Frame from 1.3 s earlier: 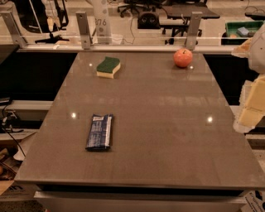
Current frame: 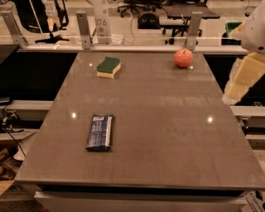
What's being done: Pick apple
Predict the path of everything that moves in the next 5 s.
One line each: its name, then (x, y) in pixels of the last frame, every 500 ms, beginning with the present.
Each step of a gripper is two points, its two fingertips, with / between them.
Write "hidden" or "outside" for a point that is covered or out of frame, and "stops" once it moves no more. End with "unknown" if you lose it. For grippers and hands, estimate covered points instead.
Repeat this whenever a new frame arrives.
robot gripper: (227, 101)/(230, 36) (216, 91)/(226, 33) (205, 82)/(221, 31) (195, 74)/(216, 30) (186, 71)/(206, 36) (180, 68)/(196, 42) (177, 66)/(190, 46) (175, 67)/(186, 49) (173, 66)/(183, 50) (172, 65)/(180, 51) (173, 63)/(178, 53)

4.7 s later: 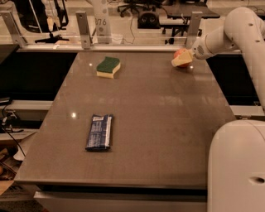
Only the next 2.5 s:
red apple: (183, 58) (181, 57) (178, 49) (176, 38) (176, 29) (177, 24)
robot gripper: (173, 64)/(179, 52) (173, 61)/(177, 52) (171, 55)/(174, 44) (168, 45)/(172, 33) (169, 37)/(172, 24) (169, 32)/(173, 19)

